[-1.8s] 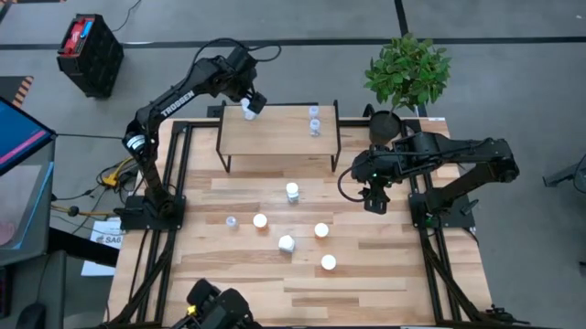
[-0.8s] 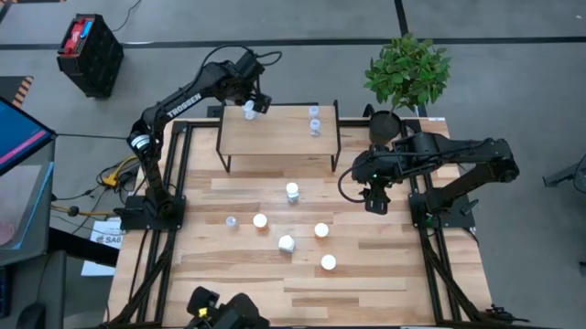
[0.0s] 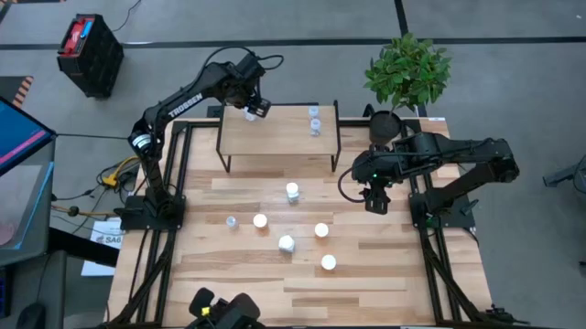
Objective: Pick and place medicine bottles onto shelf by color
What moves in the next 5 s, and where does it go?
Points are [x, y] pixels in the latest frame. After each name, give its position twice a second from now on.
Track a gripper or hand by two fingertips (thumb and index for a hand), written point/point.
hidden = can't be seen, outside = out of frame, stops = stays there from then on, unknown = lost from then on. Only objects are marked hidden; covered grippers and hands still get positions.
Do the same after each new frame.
hand on the left: outside outside outside [175, 312]/[164, 293] [178, 309]/[170, 292] [180, 308]/[187, 296] [199, 320]/[213, 310] outside outside outside outside
robot's left gripper: [245, 103]/[253, 107] [244, 105]/[249, 113] [249, 111]/[248, 120] [245, 108]/[243, 117] [247, 108]/[244, 117] [249, 106]/[245, 118] [257, 102]/[252, 116] [267, 138]/[266, 151] [256, 184]/[253, 194] [238, 214]/[236, 220] [258, 215]/[255, 223]
robot's right gripper: [359, 194]/[360, 178] [359, 194]/[360, 178] [358, 194]/[360, 178] [356, 194]/[357, 178] [355, 194]/[357, 178] [355, 194]/[357, 178] [356, 194]/[357, 178] [355, 194]/[358, 179] [362, 207]/[364, 191] [363, 213]/[364, 197] [356, 214]/[357, 198]

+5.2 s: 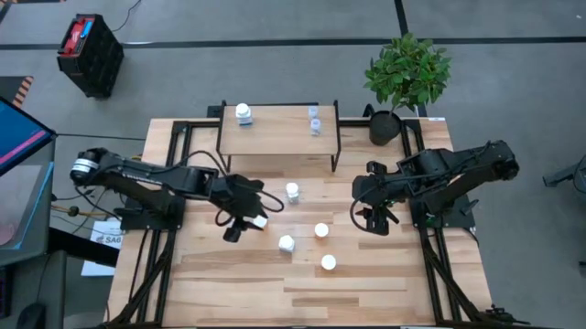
white medicine bottle: [287, 244] [287, 244] [287, 244] [287, 245] [273, 227] [251, 195] [248, 167] [244, 139] [244, 130] [244, 126] [244, 125]
robot's left gripper: [267, 218]/[263, 229] [284, 228]/[275, 247] [291, 232]/[283, 250] [291, 236]/[285, 251] [283, 242]/[279, 251] [255, 192]/[251, 201] [241, 145]/[240, 155] [245, 133]/[244, 143] [246, 126]/[245, 137] [246, 119]/[245, 135] [254, 114]/[255, 131]

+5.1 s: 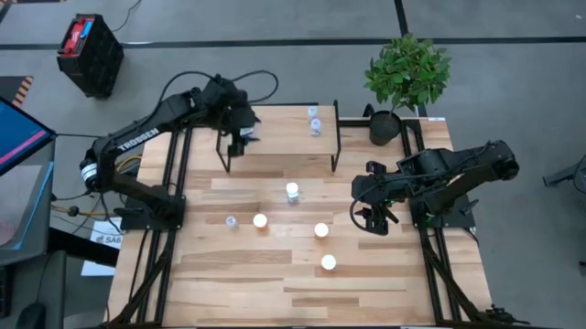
white medicine bottle: [292, 192] [292, 192] [292, 192] [290, 189] [290, 189] [289, 189] [289, 189] hidden hidden hidden [315, 189]
robot's left gripper: [260, 123]/[259, 140] [254, 173]/[249, 189] [279, 177]/[279, 192] [289, 181]/[292, 196] [287, 178]/[293, 192] [269, 175]/[274, 189] [272, 176]/[279, 188] [298, 181]/[304, 194] [280, 182]/[285, 195] [302, 180]/[306, 193] [308, 191]/[305, 206]

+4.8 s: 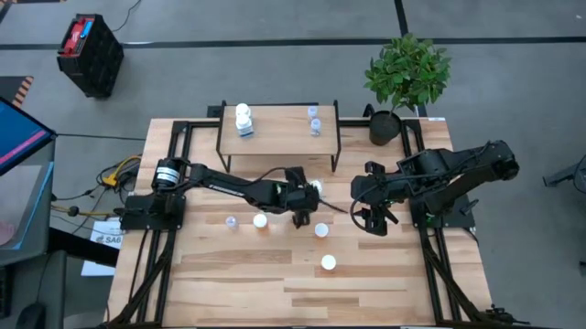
white medicine bottle: [315, 189] [315, 189] [315, 189] [315, 189] [315, 188] [314, 188] [314, 188] [313, 189] [299, 185] [284, 182] [264, 163]
robot's left gripper: [308, 182]/[310, 197] [305, 183]/[302, 197] [311, 181]/[307, 196] [318, 174]/[315, 189] [319, 171]/[316, 186] [318, 173]/[315, 190] [319, 176]/[314, 196] [319, 181]/[313, 199] [316, 189]/[314, 197] [293, 182]/[290, 192] [250, 145]/[251, 155]

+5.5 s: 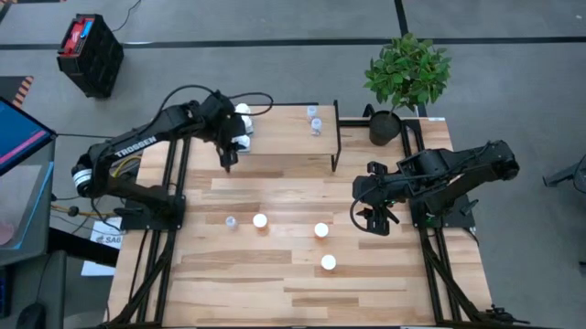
robot's left gripper: [242, 137]/[244, 146] [244, 132]/[245, 141] [244, 127]/[246, 139] [241, 124]/[244, 138] [246, 126]/[249, 141] [218, 176]/[216, 189] [201, 191]/[198, 204] [199, 191]/[197, 204] [200, 188]/[199, 201] stops
robot's right gripper: [356, 215]/[357, 198] [356, 215]/[357, 198] [356, 215]/[357, 198] [356, 215]/[357, 198] [352, 215]/[353, 199] [334, 222]/[336, 206] [323, 235]/[323, 219] [319, 233]/[319, 218] [316, 238]/[316, 223] [318, 237]/[320, 219] [334, 241]/[333, 222]

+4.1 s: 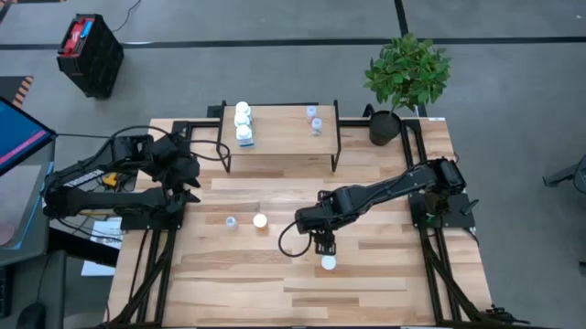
orange pill bottle with white cap: hidden hidden hidden hidden hidden hidden hidden hidden [271, 125] [269, 109] [276, 116]
robot's left gripper: [199, 188]/[199, 201] [199, 186]/[199, 199] [199, 185]/[199, 198] [199, 184]/[199, 198] [199, 184]/[199, 197] [199, 184]/[199, 197] [199, 184]/[199, 197] [200, 180]/[201, 193] [205, 173]/[207, 187] stops
robot's right gripper: [318, 237]/[319, 221] [320, 238]/[321, 220] [334, 241]/[333, 223] [322, 236]/[322, 218] [321, 238]/[321, 220] [320, 241]/[320, 223] [319, 236]/[319, 224] [310, 222]/[309, 210] [277, 146]/[277, 134] [274, 108]/[276, 96] [277, 119]/[279, 108]

